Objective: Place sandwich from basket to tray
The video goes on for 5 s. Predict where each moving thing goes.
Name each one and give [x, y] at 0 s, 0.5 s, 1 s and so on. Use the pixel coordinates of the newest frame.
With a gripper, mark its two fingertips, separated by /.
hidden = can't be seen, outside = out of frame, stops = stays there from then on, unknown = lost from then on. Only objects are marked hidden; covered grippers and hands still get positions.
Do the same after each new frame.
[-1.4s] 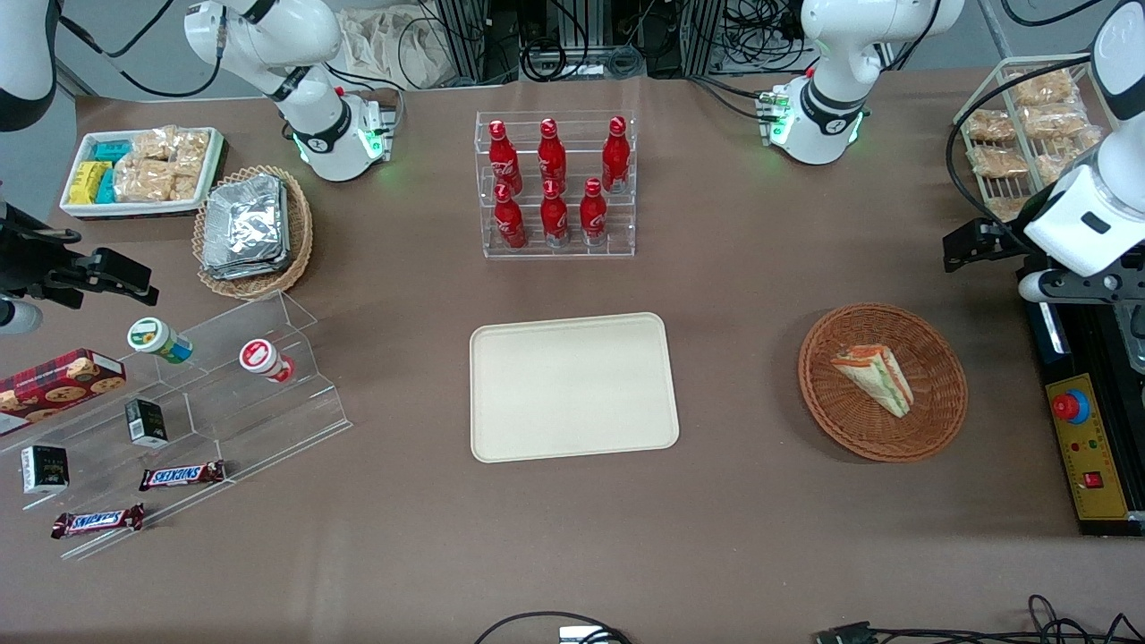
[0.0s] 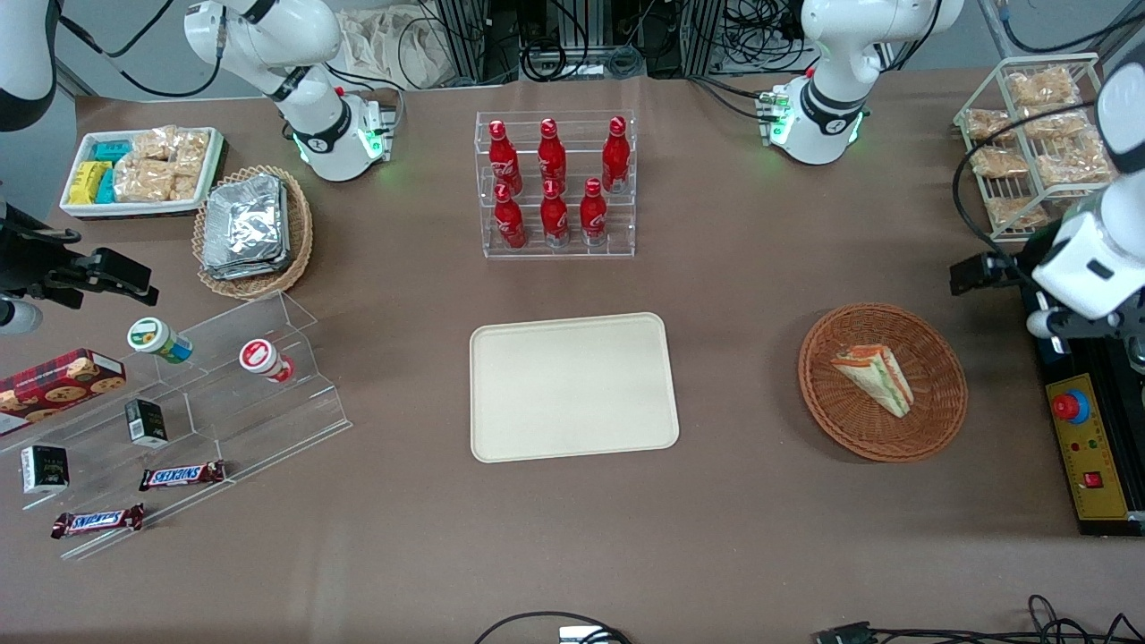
wrapped triangular sandwich: [875, 376] [875, 376] [875, 376] [875, 376] [875, 376] [875, 376] [876, 373] [849, 357] [774, 340] [690, 337] [658, 350]
gripper: [956, 289]/[1025, 286] [937, 336]/[993, 319] [896, 379]/[940, 353] [882, 393]/[922, 366] [870, 393]/[907, 365] [862, 391]/[895, 364] [867, 383]/[880, 373] [846, 372]/[853, 366] [771, 358]/[780, 353] [685, 353]/[695, 350] [645, 364]/[654, 363]

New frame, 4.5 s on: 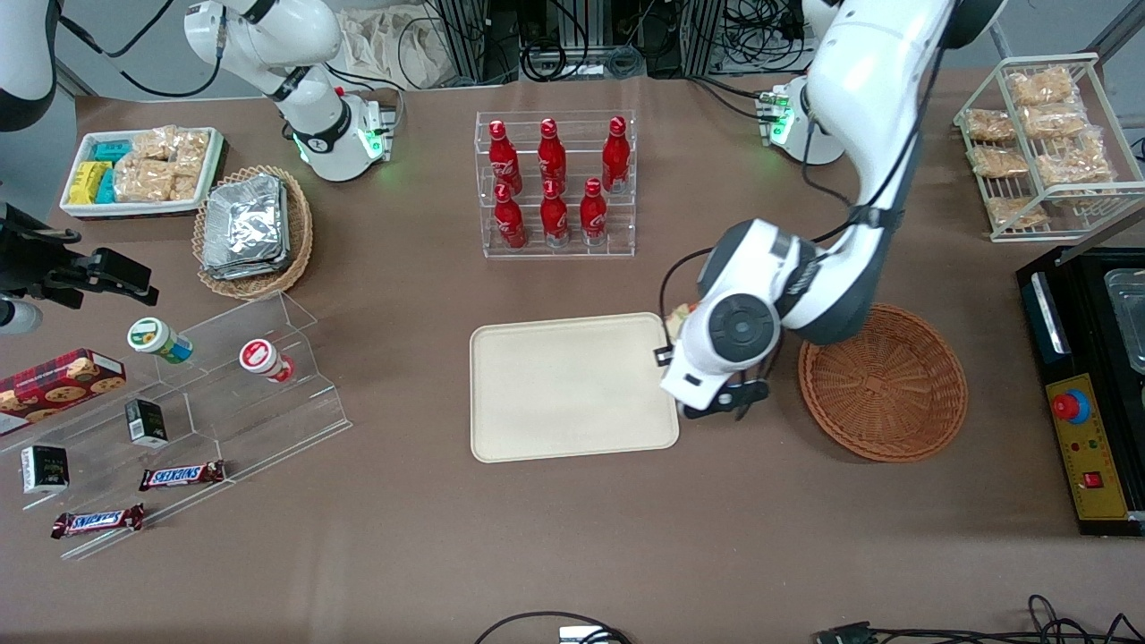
wrapped triangular sandwich: [691, 336] [658, 350] [654, 360] [648, 370] stops
gripper: [687, 353]/[696, 350] [645, 364]/[654, 363] [644, 363]/[653, 363] [642, 373]/[655, 374] [627, 375]/[670, 377] [623, 389]/[673, 392] [734, 380]/[794, 373] [822, 300]/[893, 292] [938, 285]/[1017, 285] [939, 271]/[1016, 273] [948, 271]/[1024, 271]

